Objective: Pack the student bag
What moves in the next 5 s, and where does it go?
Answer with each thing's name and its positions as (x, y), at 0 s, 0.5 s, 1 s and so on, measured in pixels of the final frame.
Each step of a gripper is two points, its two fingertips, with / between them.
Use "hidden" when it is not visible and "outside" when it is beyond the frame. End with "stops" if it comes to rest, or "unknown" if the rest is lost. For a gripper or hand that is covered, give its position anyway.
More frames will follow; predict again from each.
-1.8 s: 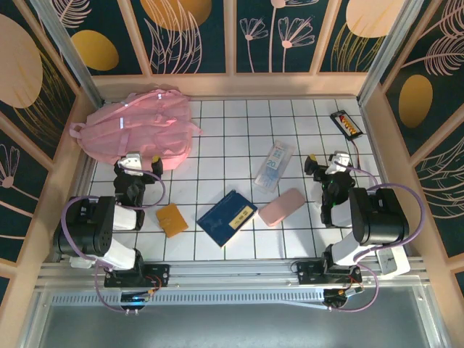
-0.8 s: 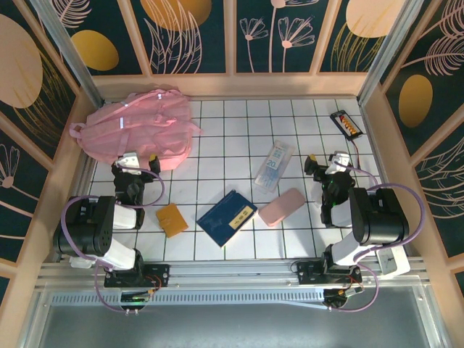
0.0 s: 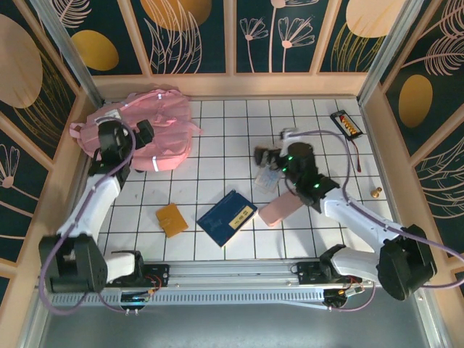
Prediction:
pink backpack: (139, 130) (139, 130) (139, 130) (145, 123) (165, 90) (205, 111) (207, 133) (204, 136) (203, 136) (215, 133) (209, 144)
robot's left gripper: (118, 134)/(143, 124) (99, 150)/(113, 130) (106, 163)/(114, 144) (106, 142)/(106, 142) (148, 53)/(149, 53) (198, 118)/(198, 119) (203, 140)/(210, 155) (176, 132)/(200, 136) (173, 165)/(192, 152) (181, 152)/(194, 143) (168, 140)/(184, 133)
robot's right gripper: (260, 147)/(285, 145) (215, 187)/(235, 169) (220, 185)/(240, 166) (227, 175)/(250, 159) (263, 135)/(290, 128) (281, 121)/(305, 123) (274, 126)/(297, 132) (252, 139)/(268, 144) (243, 130)/(252, 133) (253, 129)/(253, 129) (230, 158)/(241, 161)

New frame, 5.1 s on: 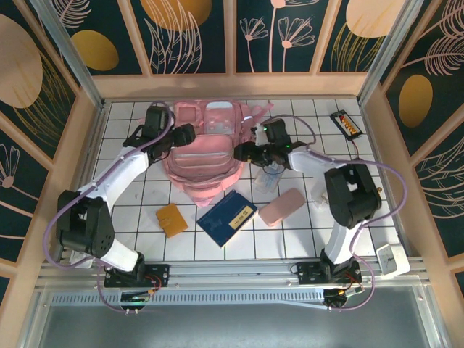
pink backpack: (207, 147) (207, 147) (207, 147) (206, 146) (206, 143) (210, 145) (213, 147) (214, 147) (214, 146) (215, 143) (216, 139)
robot's left gripper: (173, 136)/(190, 132) (211, 152)/(217, 162) (213, 151)/(217, 167) (214, 156)/(217, 170) (215, 155)/(215, 155) (214, 149)/(214, 150) (214, 147)/(214, 147) (213, 138)/(213, 138) (213, 133)/(213, 133) (213, 132)/(213, 132) (220, 126)/(220, 126)
robot's right gripper: (234, 156)/(244, 159) (271, 133)/(283, 137) (272, 137)/(284, 140) (272, 135)/(284, 137) (263, 146)/(272, 139) (257, 153)/(263, 142) (256, 146)/(259, 140) (257, 148)/(260, 141) (257, 141)/(257, 141) (255, 149)/(255, 149) (235, 161)/(235, 161)

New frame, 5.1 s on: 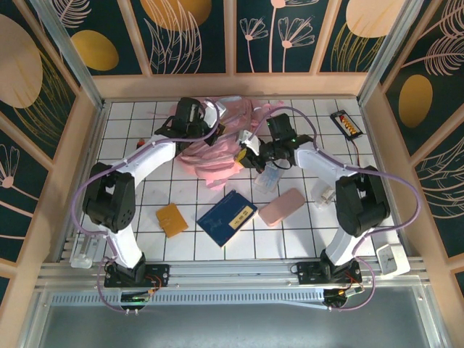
robot's left gripper: (222, 125)/(222, 125) (227, 124)/(227, 124) (230, 126)/(231, 126) (232, 124)/(232, 125) (228, 119)/(230, 120) (219, 141)/(226, 143) (223, 154)/(231, 154) (225, 159)/(229, 159) (222, 159)/(228, 158) (226, 156)/(231, 156) (226, 154)/(233, 155)
robot's right gripper: (236, 162)/(236, 162) (226, 162)/(229, 159) (254, 140)/(260, 144) (246, 147)/(251, 154) (241, 137)/(242, 139) (228, 134)/(229, 135) (227, 139)/(228, 139) (227, 137)/(227, 137) (226, 137)/(226, 137) stops

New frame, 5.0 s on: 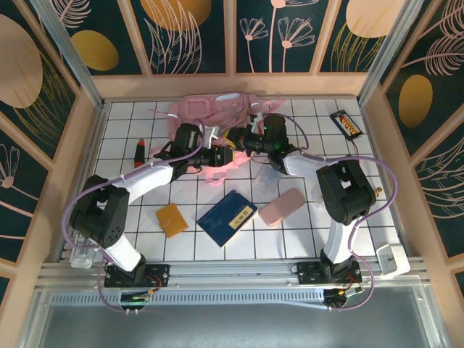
pink backpack: (214, 132) (214, 133) (218, 134) (223, 136) stops
robot's left gripper: (226, 154)/(233, 155) (226, 152)/(226, 152) (219, 156)/(219, 156) (208, 160)/(211, 161) (231, 163)/(236, 164) (231, 161)/(237, 161) (225, 164)/(232, 163) (226, 165)/(230, 164) (227, 166)/(227, 166) (211, 155)/(211, 155) (217, 164)/(222, 166)
robot's right gripper: (223, 137)/(223, 137) (225, 139)/(226, 139) (237, 137)/(237, 137) (243, 138)/(243, 138) (240, 138)/(240, 138) (236, 138)/(236, 138) (233, 141)/(233, 141) (230, 141)/(231, 141) (233, 139)/(234, 140) (243, 137)/(243, 137) (243, 140)/(243, 140)

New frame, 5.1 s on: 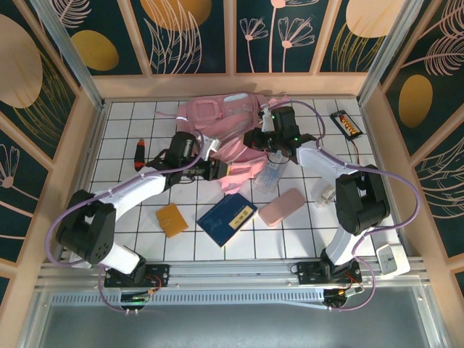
robot's left gripper: (223, 166)/(228, 168) (226, 168)/(234, 170) (230, 167)/(235, 167) (235, 169)/(235, 169) (234, 161)/(234, 161) (234, 162)/(234, 162) (233, 164)/(233, 164) (210, 160)/(210, 160) (219, 163)/(223, 167) (218, 157)/(221, 167) (224, 161)/(227, 172)
robot's right gripper: (243, 140)/(243, 140) (243, 141)/(243, 141) (237, 141)/(238, 141) (237, 140)/(237, 140) (242, 138)/(245, 139) (239, 156)/(243, 152) (239, 165)/(239, 164) (241, 167)/(241, 167) (242, 164)/(242, 164) (239, 168)/(239, 168) (239, 168)/(239, 168)

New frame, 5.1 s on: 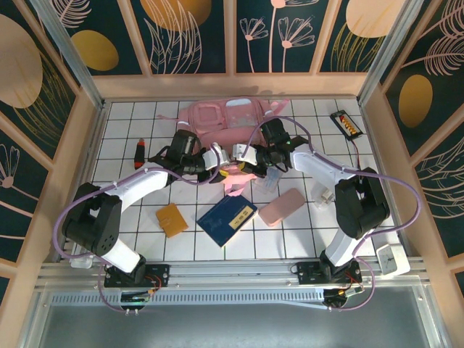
pink backpack: (225, 141) (225, 141) (225, 141) (225, 141) (230, 143) (234, 144) (236, 146) (235, 150) (234, 155) stops
robot's left gripper: (224, 163)/(227, 174) (222, 161)/(224, 166) (224, 164)/(225, 170) (222, 167)/(222, 167) (198, 171)/(198, 171) (181, 153)/(181, 153) (179, 140)/(184, 144) (204, 145)/(206, 164) (213, 170)/(212, 188) (216, 173)/(214, 191) (223, 168)/(222, 187)
robot's right gripper: (239, 168)/(239, 168) (239, 168)/(239, 168) (239, 168)/(239, 168) (239, 169)/(239, 169) (242, 167)/(242, 167) (235, 171)/(235, 171) (236, 176)/(236, 176) (236, 184)/(235, 176) (250, 187)/(251, 174) (248, 187)/(248, 187) (245, 170)/(245, 170)

